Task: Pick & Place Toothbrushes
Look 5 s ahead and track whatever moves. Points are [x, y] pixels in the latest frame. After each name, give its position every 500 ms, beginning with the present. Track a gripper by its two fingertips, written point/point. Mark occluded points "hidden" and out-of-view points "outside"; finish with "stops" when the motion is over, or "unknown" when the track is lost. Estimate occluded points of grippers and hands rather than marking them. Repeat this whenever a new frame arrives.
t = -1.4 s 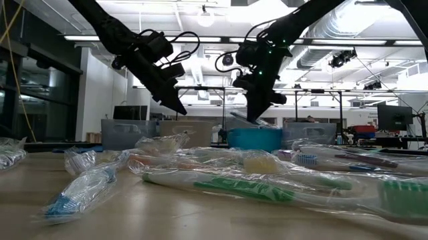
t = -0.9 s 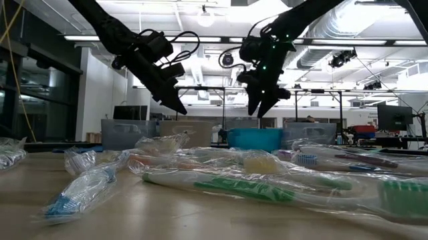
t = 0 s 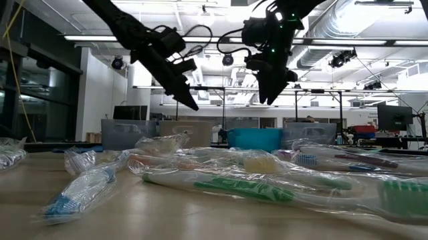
robot's left gripper: [193, 109]/[194, 111] [194, 125]/[194, 127] [193, 126]/[193, 129] [195, 130]/[196, 131] [196, 133]/[197, 133] [196, 132]/[196, 132] [182, 121]/[182, 121] [181, 124]/[181, 124] [183, 112]/[183, 113] [184, 89]/[182, 91] [178, 73]/[175, 78]
robot's right gripper: [263, 103]/[269, 104] [279, 104]/[284, 103] [278, 100]/[283, 99] [276, 99]/[281, 98] [276, 99]/[281, 98] [278, 99]/[283, 98] [279, 100]/[284, 98] [282, 98]/[287, 97] [298, 93]/[303, 92] [331, 99]/[335, 102] [337, 120]/[343, 121]

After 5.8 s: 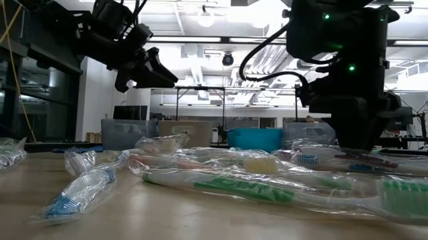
wrapped purple and white toothbrush: [354, 153] [354, 153] [326, 124] [292, 97] [264, 83] [239, 72] [227, 69] [216, 76] [195, 85] [193, 83] [201, 85]
beige plastic bin: [186, 136] [186, 136] [186, 136] [186, 136] [186, 136] [186, 136] [186, 136] [184, 135] [180, 133] [181, 125] [183, 129]
robot's left gripper: [176, 80]/[173, 85] [175, 82]/[172, 87] [175, 82]/[172, 86] [178, 78]/[176, 80] [195, 74]/[194, 73] [223, 55]/[222, 53] [226, 54]/[225, 53] [221, 61]/[221, 61] [200, 75]/[200, 75] [201, 76]/[201, 76] [209, 77]/[209, 77]
robot's right gripper: [353, 167]/[362, 162] [362, 176]/[368, 174] [336, 155]/[337, 154] [306, 105]/[307, 105] [260, 83]/[261, 83] [237, 80]/[238, 80] [226, 84]/[226, 85] [225, 84]/[229, 89] [235, 72]/[241, 82] [237, 82]/[244, 92] [238, 84]/[244, 93]

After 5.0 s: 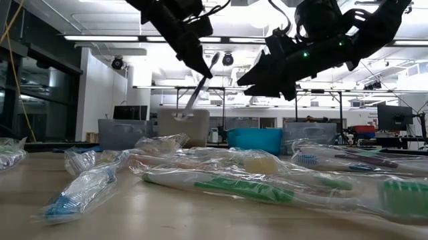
wrapped purple and white toothbrush: [201, 85] [192, 87] [184, 88] [182, 91] [190, 95] [197, 100] [196, 107] [193, 114] [194, 125] [194, 133] [195, 134]
beige plastic bin: [183, 129] [184, 132] [184, 134] [186, 135] [190, 135] [194, 135] stops
robot's left gripper: [209, 77]/[209, 77] [209, 73]/[208, 73] [194, 82]/[194, 82] [187, 82]/[187, 82] [190, 101]/[190, 101] [202, 99]/[202, 99] [200, 104]/[201, 104] [195, 114]/[196, 114] [188, 119]/[190, 118] [187, 116]/[193, 113] [208, 97]/[211, 97]
robot's right gripper: [238, 84]/[244, 93] [239, 86]/[245, 95] [239, 87]/[245, 96] [239, 88]/[246, 97] [240, 89]/[247, 99] [243, 96]/[250, 105] [245, 101]/[252, 110] [250, 109]/[257, 117] [251, 111]/[259, 118] stops

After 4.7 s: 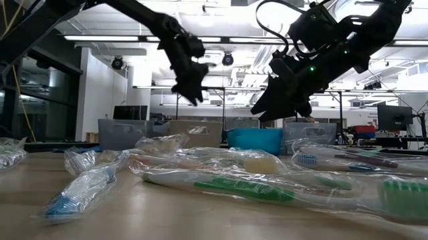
robot's left gripper: [195, 104]/[200, 101] [208, 107]/[208, 107] [204, 120]/[204, 120] [196, 124]/[196, 124] [196, 119]/[196, 119] [213, 85]/[213, 85] [203, 66]/[203, 66] [184, 65]/[184, 65] [183, 69]/[183, 69] stops
robot's right gripper: [252, 113]/[260, 120] [253, 113]/[261, 120] [253, 114]/[262, 120] [254, 116]/[263, 121] [255, 117]/[264, 122] [275, 120]/[282, 130] [329, 98]/[334, 116] [331, 70]/[336, 98] [345, 141]/[353, 143] [334, 142]/[342, 138] [343, 151]/[347, 147]

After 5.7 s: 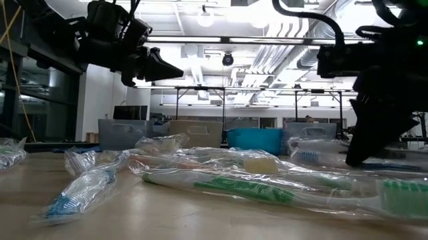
wrapped maroon and white toothbrush: [364, 151] [363, 147] [364, 149] [362, 130] [318, 118] [263, 90] [208, 57] [200, 48] [194, 39] [189, 28] [189, 26]
robot's left gripper: [181, 74]/[181, 74] [181, 73]/[181, 73] [181, 74]/[181, 74] [181, 74]/[181, 74] [181, 74]/[181, 74] [181, 74]/[181, 74] [181, 73]/[181, 73] [186, 62]/[185, 61] [190, 43]/[188, 37] [190, 36]/[189, 31] [189, 34]/[189, 33]
robot's right gripper: [351, 161]/[351, 160] [350, 158]/[351, 157] [352, 159]/[352, 158] [345, 132]/[346, 132] [296, 111]/[298, 112] [223, 78]/[225, 78] [199, 48]/[200, 49] [192, 35]/[192, 36] [188, 22]/[188, 23] [182, 17]/[183, 18] [183, 13]/[184, 14]

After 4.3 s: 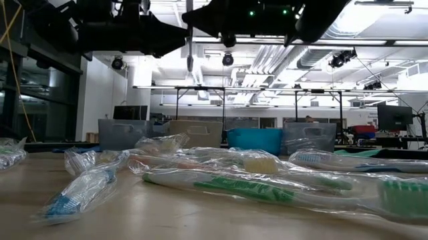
wrapped maroon and white toothbrush: [190, 29] [189, 26] [189, 26] [189, 26] [189, 27] [188, 41] [188, 63] [190, 85] [192, 103] [188, 111] [188, 111]
robot's left gripper: [190, 39]/[188, 33] [189, 35]/[189, 32] [189, 34]/[189, 33] [190, 31]/[189, 27] [197, 37]/[197, 36] [197, 41]/[197, 41] [189, 81]/[189, 81] [188, 96]/[187, 97] [188, 114]/[188, 114] [185, 118]/[184, 118] [186, 118]/[185, 118]
robot's right gripper: [183, 18]/[184, 19] [183, 13]/[184, 14] [183, 12]/[184, 13] [183, 12]/[183, 13] [183, 14]/[183, 15] [184, 12]/[187, 18] [211, 11]/[217, 25] [229, 32]/[234, 43] [270, 51]/[276, 59] [272, 53]/[280, 60] [274, 62]/[282, 68]

